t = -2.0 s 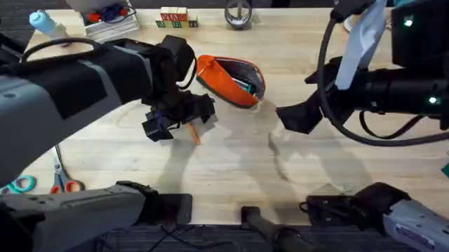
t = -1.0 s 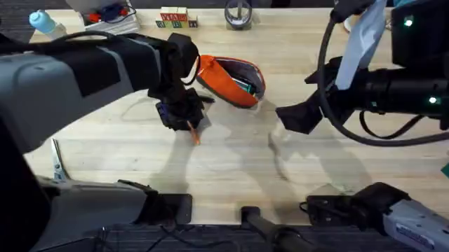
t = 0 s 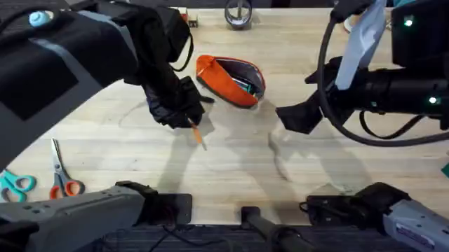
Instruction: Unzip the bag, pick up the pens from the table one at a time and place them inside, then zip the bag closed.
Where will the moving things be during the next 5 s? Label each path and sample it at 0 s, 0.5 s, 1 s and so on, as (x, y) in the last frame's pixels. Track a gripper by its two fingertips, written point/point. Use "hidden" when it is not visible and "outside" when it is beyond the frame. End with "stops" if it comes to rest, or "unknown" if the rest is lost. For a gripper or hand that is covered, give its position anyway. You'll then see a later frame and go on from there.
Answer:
orange pen: (191, 122) (196, 114) (199, 95) (216, 79) (238, 75) (247, 79) (246, 83) (243, 85) (241, 84) stops
robot's left gripper: (192, 123)/(192, 123) (201, 119)/(201, 119) (197, 94)/(197, 94) (215, 78)/(215, 78) (238, 68)/(238, 68) (245, 79)/(245, 79) (242, 80)/(242, 80) (240, 78)/(240, 78) (241, 78)/(241, 78) (240, 77)/(240, 77) (231, 88)/(249, 64)

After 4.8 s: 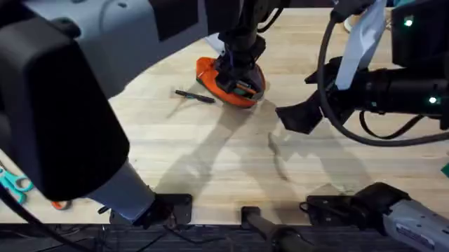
black pen with teal accents: (194, 97) (194, 97) (194, 97) (194, 97) (194, 97) (194, 97) (194, 97) (194, 97) (193, 99) (191, 102) (183, 101)
robot's left gripper: (234, 84)/(246, 68) (231, 89)/(250, 62) (216, 87)/(240, 63) (188, 87)/(210, 60) (183, 87)/(202, 60) (175, 96)/(192, 71) (176, 107)/(188, 83) (178, 107)/(188, 86) (183, 97)/(183, 97) (181, 100)/(181, 100) (170, 92)/(170, 92)

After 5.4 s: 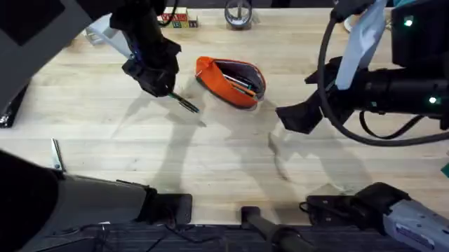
black pen with teal accents: (180, 100) (214, 90) (235, 85) (237, 84) (240, 84) (241, 84) stops
robot's left gripper: (166, 90)/(166, 90) (204, 87)/(204, 87) (232, 64)/(232, 64) (235, 67)/(235, 67) (233, 68)/(233, 68) (230, 69)/(230, 69) (224, 77)/(236, 60) (222, 81)/(238, 57) (215, 54)/(240, 28) (190, 47)/(223, 25) (149, 57)/(185, 41)

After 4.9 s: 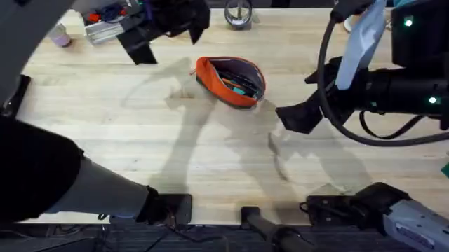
robot's left gripper: (156, 59)/(189, 40) (131, 44)/(172, 50) (127, 44)/(165, 53) (124, 39)/(154, 45) (123, 31)/(152, 39) (122, 29)/(152, 38) (130, 36)/(157, 44) (135, 26)/(160, 38) stops
robot's right gripper: (278, 107)/(305, 81) (278, 104)/(306, 82) (277, 103)/(306, 83) (275, 77)/(307, 52) (251, 62)/(277, 33) (230, 63)/(252, 30) (207, 54)/(228, 17) (195, 65)/(209, 26) (193, 82)/(195, 44) (196, 87)/(192, 47) (194, 83)/(193, 44)

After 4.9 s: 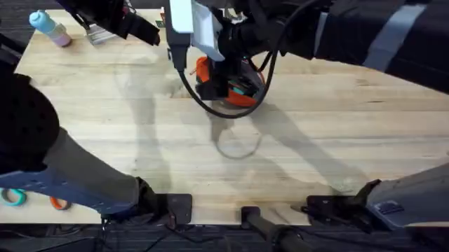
robot's right gripper: (195, 86)/(192, 47) (199, 78)/(200, 38) (203, 77)/(199, 39) (196, 72)/(190, 35) (197, 77)/(189, 42) (198, 76)/(190, 41) (199, 76)/(190, 40) (200, 77)/(190, 43) (205, 81)/(190, 50) (208, 83)/(193, 55) (206, 81)/(194, 58)

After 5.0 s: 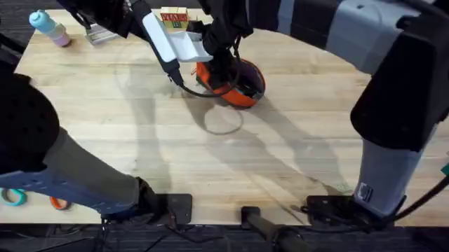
robot's left gripper: (134, 26)/(159, 38) (134, 26)/(159, 38) (134, 26)/(159, 38) (134, 26)/(159, 38) (134, 26)/(159, 38) (134, 26)/(159, 38) (135, 26)/(159, 38) (143, 28)/(163, 41) (160, 40)/(170, 54) (174, 37)/(180, 55) (191, 36)/(196, 56)
robot's right gripper: (206, 81)/(194, 58) (203, 74)/(198, 65) (200, 70)/(195, 61) (199, 66)/(198, 64) (202, 64)/(202, 64) (203, 69)/(203, 69) (200, 60)/(200, 60) stops

